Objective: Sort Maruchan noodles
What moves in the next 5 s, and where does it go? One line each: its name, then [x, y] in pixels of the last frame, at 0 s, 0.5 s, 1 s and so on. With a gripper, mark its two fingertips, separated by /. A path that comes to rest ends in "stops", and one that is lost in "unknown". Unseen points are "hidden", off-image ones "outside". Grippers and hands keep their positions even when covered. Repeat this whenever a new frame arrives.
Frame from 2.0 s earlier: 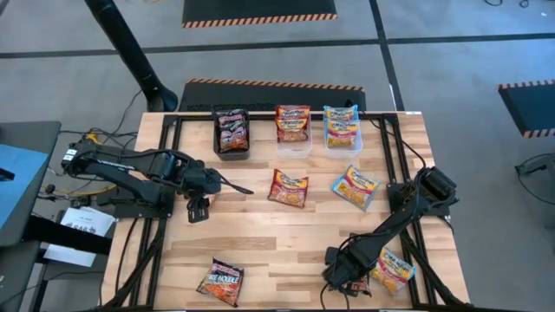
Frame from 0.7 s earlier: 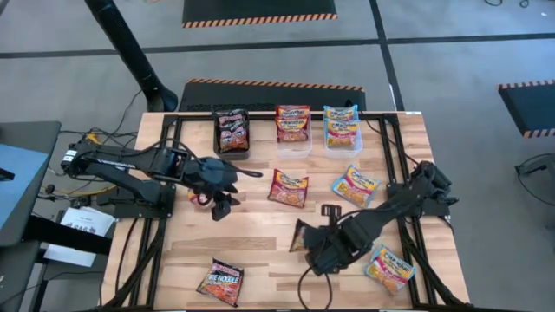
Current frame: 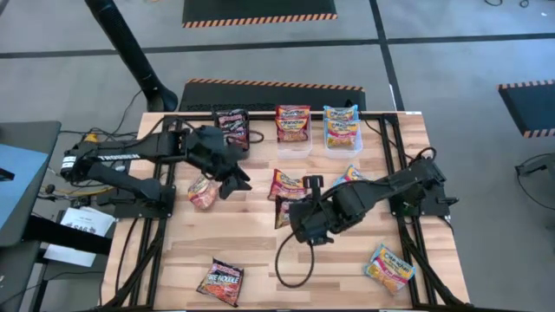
black Fire Noodle packet: [293, 214] [286, 205] [286, 203] [286, 203] [285, 202] [285, 202] [282, 201] [276, 197] [266, 195] [259, 195] [254, 193]
robot's left gripper: [250, 180]/[252, 187] [254, 176]/[256, 183] [264, 179]/[264, 187] [271, 181]/[270, 190] [277, 187]/[276, 195] [278, 189]/[277, 193] [278, 191]/[278, 191] [272, 189]/[272, 189] [261, 185]/[261, 185] [250, 185]/[250, 185] [249, 177]/[249, 185]
robot's right gripper: [301, 208]/[301, 208] [293, 198]/[293, 198] [293, 196]/[293, 196] [293, 194]/[293, 194] [292, 192]/[292, 191] [292, 192]/[292, 191] [292, 192]/[292, 191] [295, 196]/[294, 186] [305, 194]/[304, 184] [310, 193]/[311, 183] [312, 194]/[312, 185]

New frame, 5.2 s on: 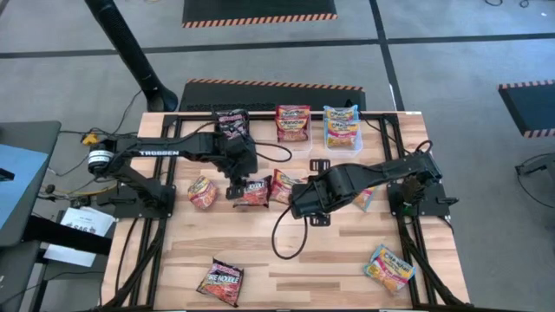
black Fire Noodle packet: [252, 192] [252, 192] [259, 190] [259, 188] [245, 177] [231, 166] [231, 148] [232, 135] stops
robot's left gripper: [249, 177]/[249, 186] [253, 188]/[252, 197] [254, 187]/[254, 195] [253, 193]/[253, 193] [245, 184]/[245, 184] [235, 160]/[235, 160] [229, 135]/[229, 135] [230, 127]/[230, 127] [232, 132]/[232, 132] [232, 136]/[232, 138] [231, 135]/[233, 143]

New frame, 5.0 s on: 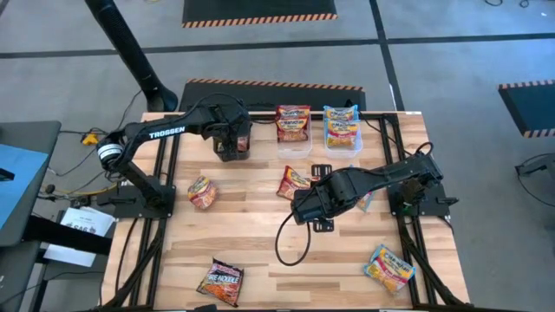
robot's left gripper: [231, 135]/[233, 143] [237, 144]/[238, 152] [231, 145]/[232, 151] [227, 148]/[229, 154] [225, 147]/[227, 153] [230, 145]/[232, 151] [227, 155]/[228, 163] [219, 162]/[219, 170] stops
robot's right gripper: [316, 201]/[315, 192] [316, 201]/[316, 192] [316, 201]/[316, 192] [316, 201]/[316, 192] [316, 201]/[316, 192] [315, 201]/[315, 192] [316, 203]/[316, 189] [319, 206]/[318, 194] [300, 198]/[300, 186] [298, 190]/[299, 180] [298, 193]/[299, 182]

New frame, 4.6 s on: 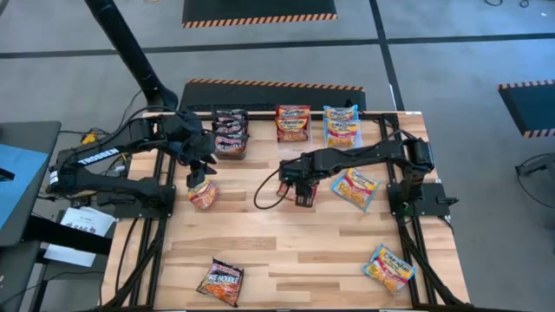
red Maruchan noodle packet: [297, 186] [297, 186] [297, 186] [297, 186] [296, 183] [292, 168] [293, 156] [293, 144] [293, 134] stops
robot's right gripper: [299, 191]/[301, 180] [299, 193]/[301, 183] [299, 192]/[302, 184] [299, 194]/[299, 194] [298, 191]/[298, 191] [292, 167]/[292, 167] [295, 136]/[295, 135] [296, 130]/[296, 130] [296, 132]/[296, 132] stops

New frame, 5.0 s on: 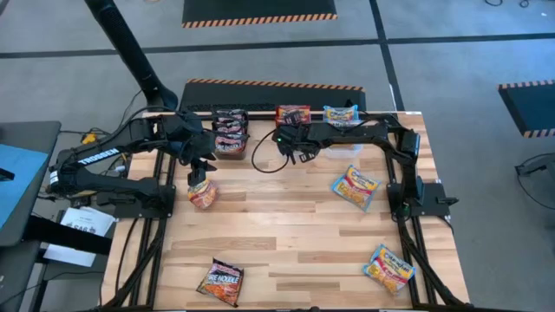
robot's right gripper: [297, 137]/[294, 129] [299, 135]/[297, 127] [325, 147]/[324, 138] [321, 180]/[322, 171] [347, 207]/[348, 197] [373, 227]/[377, 218] [379, 255]/[387, 244] [385, 273]/[394, 264] [383, 275]/[392, 267] [382, 274]/[390, 265] [380, 269]/[387, 263]

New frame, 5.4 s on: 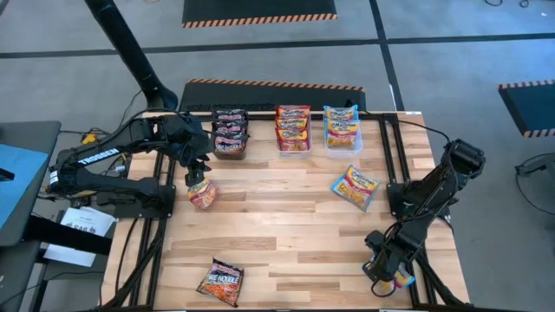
blue and yellow Maruchan noodle packet: [389, 273] [379, 268] [360, 256] [347, 241] [344, 236] [344, 235] [343, 233] [342, 242] [339, 238] [336, 232] [339, 204]
robot's right gripper: [381, 265]/[381, 264] [377, 265]/[377, 265] [354, 248]/[354, 248] [338, 229]/[338, 229] [337, 231]/[338, 230] [339, 230]/[340, 227] [340, 237]/[347, 228] [339, 244]/[348, 234] [337, 244]/[339, 243] [334, 236]/[335, 236] [340, 210]/[340, 210]

